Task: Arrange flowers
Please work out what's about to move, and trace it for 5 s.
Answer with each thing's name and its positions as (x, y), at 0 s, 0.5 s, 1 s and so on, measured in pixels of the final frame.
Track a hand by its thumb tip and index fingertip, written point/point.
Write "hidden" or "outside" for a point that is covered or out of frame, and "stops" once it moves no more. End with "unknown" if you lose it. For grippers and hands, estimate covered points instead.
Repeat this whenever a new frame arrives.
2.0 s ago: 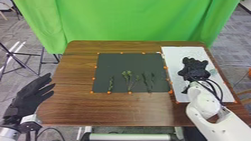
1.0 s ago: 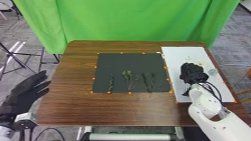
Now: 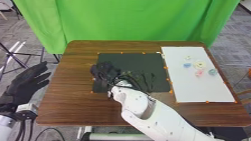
gray-blue flower head: (96, 78) hidden hidden hidden (104, 88) stops
pink flower head: (199, 73) (199, 73) (199, 73) (199, 73) (199, 73) hidden hidden hidden hidden (125, 52) hidden
left: (36, 67)/(47, 62) (40, 65)/(50, 61) (40, 66)/(51, 62) (39, 68)/(49, 64) (35, 71)/(46, 67) (34, 73)/(44, 69) (33, 74)/(44, 69) (34, 73)/(44, 69) (35, 73)/(46, 69) (38, 72)/(49, 68) (41, 70)/(51, 66)
right: (95, 78)/(92, 71) (98, 83)/(95, 74) (98, 85)/(95, 76) (97, 88)/(94, 75) (121, 68)/(120, 49) (176, 67)/(183, 51) (193, 73)/(201, 61) (186, 71)/(192, 61) (157, 64)/(159, 54) (118, 63)/(116, 53) (111, 70)/(109, 60)

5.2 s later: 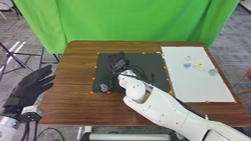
left: (41, 70)/(51, 65) (42, 70)/(52, 65) (42, 70)/(53, 65) (41, 71)/(52, 66) (40, 72)/(50, 68) (37, 75)/(47, 70) stops
right: (111, 71)/(109, 60) (111, 72)/(110, 62) (111, 73)/(109, 63) (110, 70)/(109, 58) (109, 65)/(110, 51) (169, 52)/(178, 38) (204, 71)/(215, 60) (207, 74)/(216, 64) (204, 75)/(211, 66) (201, 75)/(208, 66) (200, 75)/(206, 66)

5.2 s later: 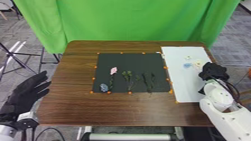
teal flower head: hidden (159, 54) (139, 59) (125, 62) (125, 64) (126, 65) (126, 68) (125, 71) stops
right: (199, 75)/(205, 66) (174, 63)/(177, 54) (140, 62)/(140, 52) (127, 66)/(125, 55) (127, 68)/(125, 56) (127, 69)/(127, 57) (127, 70)/(127, 60) (128, 71)/(128, 60) (144, 62)/(147, 49) (167, 62)/(173, 49) (180, 68)/(186, 57)

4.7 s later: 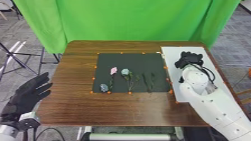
right: (175, 65)/(182, 53) (182, 70)/(188, 60) (176, 69)/(180, 59) (149, 67)/(148, 58) (136, 70)/(135, 61) (132, 73)/(130, 64) (133, 74)/(131, 65) (134, 73)/(132, 64) (135, 73)/(134, 64) (139, 72)/(138, 63) (153, 64)/(155, 52)

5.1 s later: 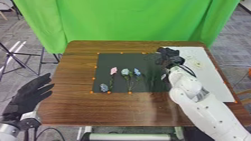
large cream flower head: (198, 65) hidden hidden hidden (153, 61) (150, 63) (149, 65) (149, 67) stops
right: (156, 62)/(158, 50) (181, 64)/(189, 51) (188, 67)/(195, 57) (173, 66)/(176, 57) (153, 66)/(153, 56) (150, 67)/(150, 57) (150, 69)/(149, 58) (151, 69)/(152, 58) (156, 65)/(161, 51) (179, 65)/(184, 52) (180, 64)/(186, 51)

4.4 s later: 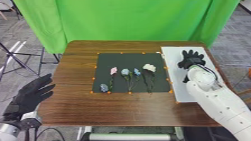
right: (178, 65)/(184, 52) (180, 64)/(186, 51) (181, 63)/(188, 50) (181, 65)/(188, 53) (185, 64)/(189, 55) (178, 64)/(180, 54) (169, 70)/(170, 61) (160, 77)/(160, 67) (155, 80)/(156, 70) (156, 80)/(158, 69) (169, 72)/(168, 60)

